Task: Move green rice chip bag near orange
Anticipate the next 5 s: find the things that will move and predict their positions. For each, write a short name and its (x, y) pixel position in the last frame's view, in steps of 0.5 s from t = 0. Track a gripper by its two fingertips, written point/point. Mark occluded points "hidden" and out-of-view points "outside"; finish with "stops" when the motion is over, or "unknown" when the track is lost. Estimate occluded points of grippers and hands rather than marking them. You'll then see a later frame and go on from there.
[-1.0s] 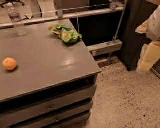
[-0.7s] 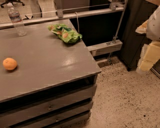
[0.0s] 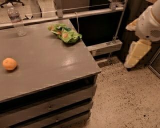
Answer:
green rice chip bag: (66, 34) (66, 34) (66, 34) (66, 34) (66, 34) (65, 34) (65, 33) (65, 33) (60, 38) (58, 37) (54, 38)
robot gripper with yellow fingers: (127, 66)/(126, 28) (107, 55)/(111, 23) (94, 46)/(100, 18) (85, 42)/(92, 19) (75, 43)/(83, 21) (68, 43)/(74, 24) (64, 40)/(68, 29) (64, 38)/(67, 31) (67, 35)/(67, 32) (64, 33)/(64, 30) (60, 33)/(60, 30)

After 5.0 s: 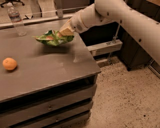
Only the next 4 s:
green rice chip bag: (54, 38) (47, 41) (39, 43) (32, 46) (25, 48) (22, 49) (20, 50) stops
robot gripper with yellow fingers: (60, 33)/(60, 30) (51, 36)/(52, 34) (44, 39)/(44, 36) (37, 41)/(37, 38) (30, 43)/(30, 40) (26, 45)/(26, 42) (24, 47)/(26, 43) (23, 53)/(30, 38) (25, 54)/(39, 31)

